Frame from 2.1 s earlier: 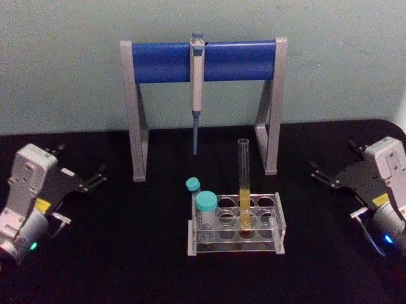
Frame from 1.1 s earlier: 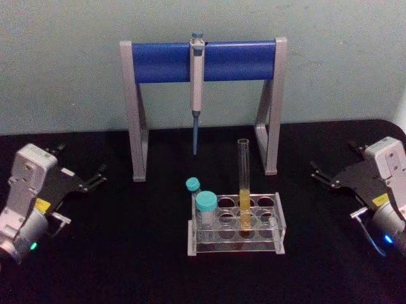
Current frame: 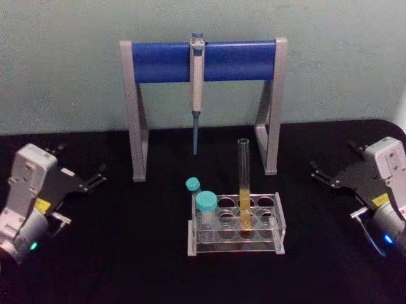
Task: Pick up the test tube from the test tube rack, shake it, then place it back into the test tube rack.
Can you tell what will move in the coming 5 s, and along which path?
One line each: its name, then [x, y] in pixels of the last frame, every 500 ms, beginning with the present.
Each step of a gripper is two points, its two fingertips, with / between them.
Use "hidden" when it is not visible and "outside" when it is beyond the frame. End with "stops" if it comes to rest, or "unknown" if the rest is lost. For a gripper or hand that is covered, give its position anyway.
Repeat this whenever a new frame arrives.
robot's right gripper: [315, 162]/[351, 142] [314, 163]/[350, 142] [295, 175]/[330, 154] [260, 194]/[291, 171] [237, 185]/[266, 165] [222, 177]/[251, 158] [221, 177]/[250, 158] [226, 173]/[246, 160] [234, 169]/[241, 165] [234, 169]/[240, 165] [238, 164]/[245, 159]

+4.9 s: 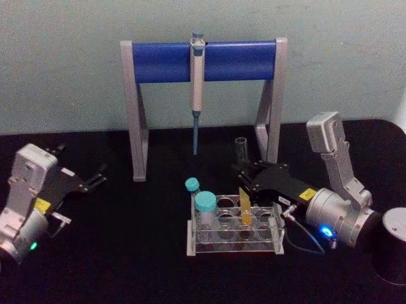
glass test tube with yellow liquid: [244, 182] [251, 167] [253, 150] [252, 145] [261, 140] [278, 156] [256, 176] [239, 153] [254, 142] [263, 141] [274, 156]
robot's right gripper: [236, 166]/[243, 161] [246, 152]/[253, 147] [248, 133]/[256, 127] [245, 130]/[253, 124] [256, 125]/[264, 119] [273, 141]/[281, 135] [249, 160]/[256, 153] [234, 138]/[241, 132] [249, 126]/[256, 121] [259, 126]/[266, 121] [275, 138]/[283, 133]

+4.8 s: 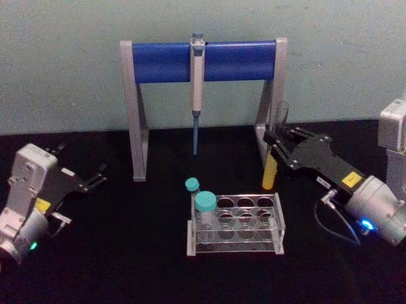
glass test tube with yellow liquid: [275, 145] [272, 172] [254, 159] [248, 149] [261, 146] [270, 143] [263, 142] [256, 140] [255, 136] [261, 136] [259, 137]
robot's right gripper: [270, 130]/[278, 125] [266, 156]/[273, 150] [237, 153]/[244, 146] [244, 130]/[252, 124] [252, 129]/[260, 124] [271, 132]/[279, 127] [253, 164]/[260, 157] [232, 145]/[239, 139] [251, 121]/[259, 116] [256, 120]/[264, 115] [255, 122]/[263, 117]

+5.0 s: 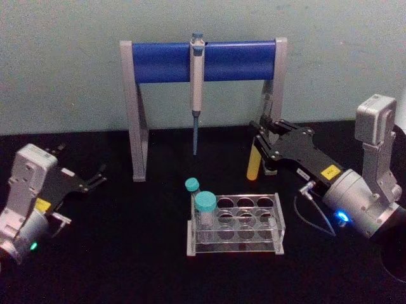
glass test tube with yellow liquid: [259, 137] [259, 138] [258, 146] [255, 156] [253, 164] [251, 168] [251, 177] [250, 183] [249, 188] stops
robot's right gripper: [255, 122]/[263, 117] [256, 123]/[264, 118] [259, 133]/[266, 127] [252, 145]/[259, 139] [248, 149]/[254, 143] [246, 154]/[252, 148] [246, 163]/[252, 157] [245, 169]/[252, 163] [245, 174]/[251, 168] stops

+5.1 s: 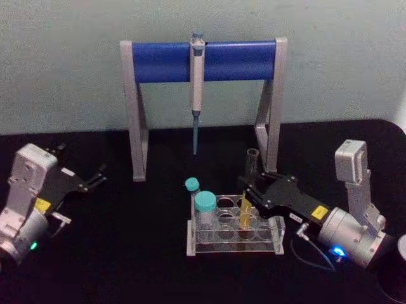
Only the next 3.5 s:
robot's right gripper: [243, 177]/[250, 170] [235, 182]/[255, 164] [233, 185]/[259, 162] [252, 182]/[279, 159] [295, 167]/[331, 153] [291, 189]/[326, 178] [287, 199]/[321, 188] [287, 199]/[321, 187]

